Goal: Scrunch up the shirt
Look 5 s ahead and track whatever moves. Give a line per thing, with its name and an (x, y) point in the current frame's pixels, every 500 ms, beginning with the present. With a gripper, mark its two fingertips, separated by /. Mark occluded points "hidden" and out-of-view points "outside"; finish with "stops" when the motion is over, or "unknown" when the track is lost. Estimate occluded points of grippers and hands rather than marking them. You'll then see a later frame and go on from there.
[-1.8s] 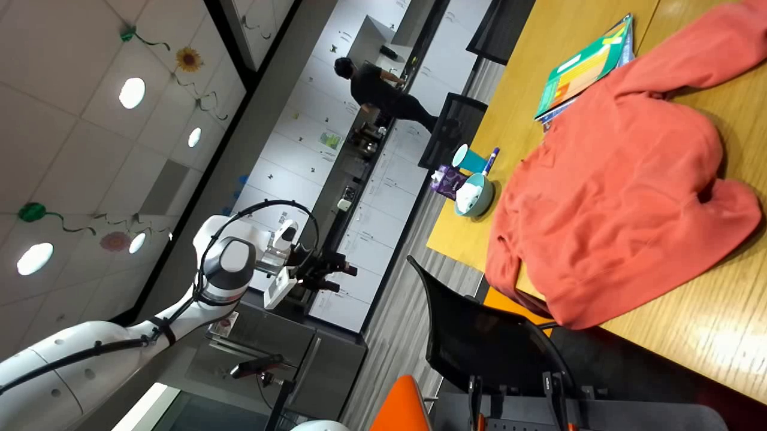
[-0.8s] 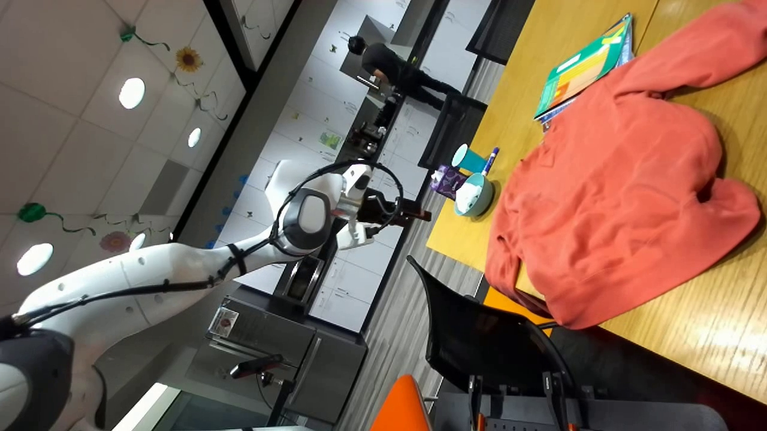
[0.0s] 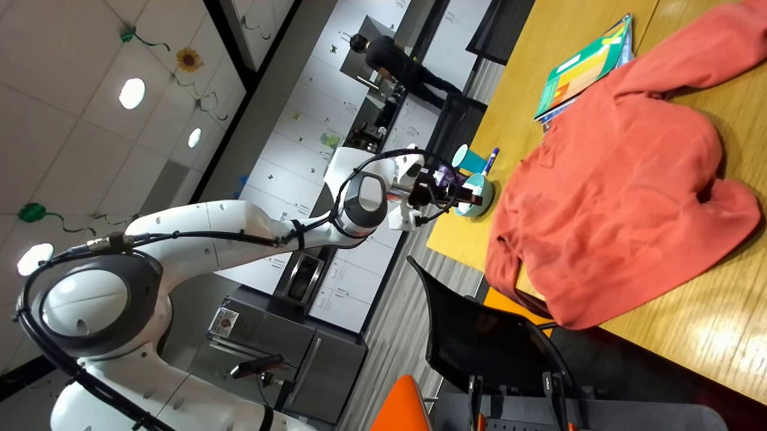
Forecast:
coral red sweatshirt: (620, 186) (620, 186) (620, 186) (620, 186) (620, 186) (620, 186) (619, 183) (611, 170) (580, 143) (558, 131) (557, 148)
gripper: (480, 201)/(458, 203) (508, 191)/(485, 189) (556, 182)/(533, 174) (580, 191)/(559, 179) (589, 198)/(572, 186) (585, 193)/(579, 190) (579, 190)/(578, 189) (533, 143)/(532, 143) (476, 101)/(475, 101) (440, 88)/(439, 87) (438, 121)/(437, 120)

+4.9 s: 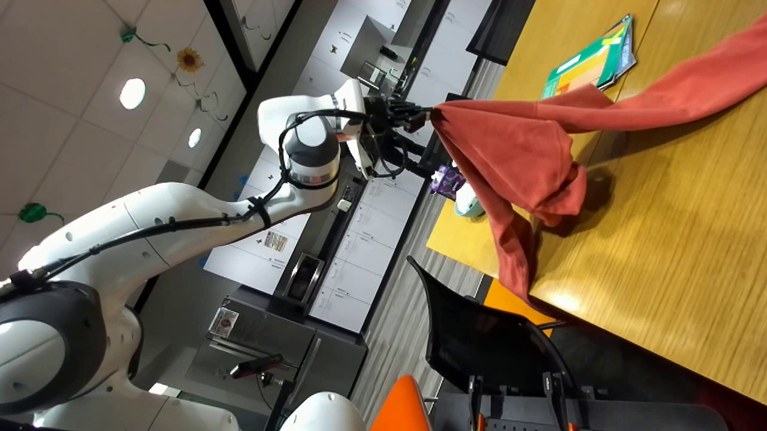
coral red sweatshirt: (554, 144) (578, 159) (599, 165) (599, 165) (599, 165) (599, 165) (599, 165) (599, 165) (600, 164) (601, 162) (593, 155)
gripper: (437, 112)/(436, 112) (448, 128)/(445, 124) (454, 149)/(441, 138) (452, 206)/(438, 196) (484, 239)/(469, 229) (502, 261)/(486, 250) (505, 265)/(488, 257) (514, 267)/(503, 262) (513, 259)/(511, 258) (482, 202)/(480, 201) (466, 136)/(463, 135)

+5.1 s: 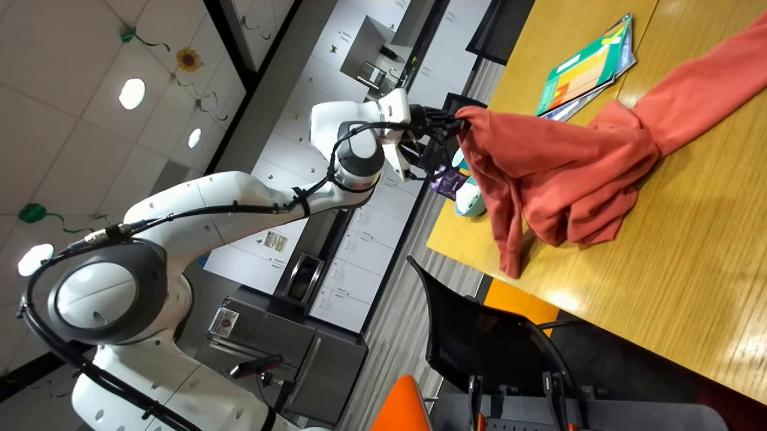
coral red sweatshirt: (590, 152) (607, 139) (615, 138) (622, 139) stops
gripper: (470, 121)/(468, 119) (496, 71)/(491, 66) (503, 119)/(491, 103) (527, 129)/(514, 104) (524, 131)/(511, 106) (534, 97)/(522, 66) (577, 83)/(568, 50) (649, 76)/(640, 39) (677, 82)/(669, 44) (692, 97)/(684, 59) (721, 112)/(713, 75)

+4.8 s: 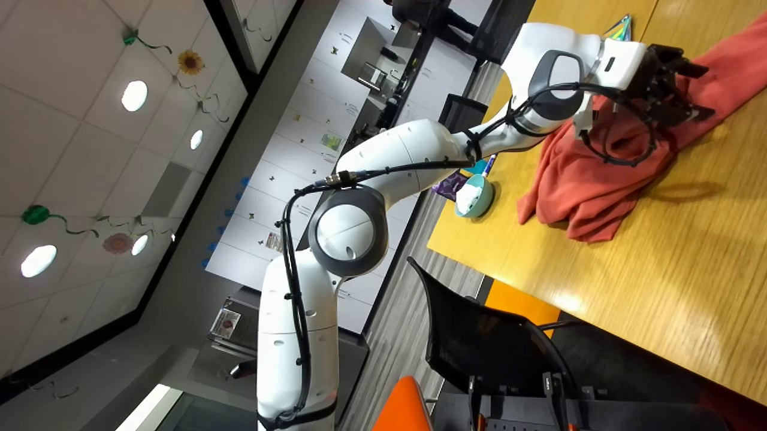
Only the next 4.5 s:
coral red sweatshirt: (626, 139) (625, 139) (624, 138) (617, 135) (614, 133) (602, 144) (582, 164) (583, 169) (599, 167) (614, 164)
gripper: (711, 111)/(703, 73) (730, 102)/(724, 77) (734, 85)/(733, 82) (700, 45)/(699, 43) (632, 20)/(631, 18) (567, 51)/(566, 49) (512, 124)/(511, 123) (498, 179)/(498, 178) (504, 192)/(497, 182) (506, 178)/(492, 159)

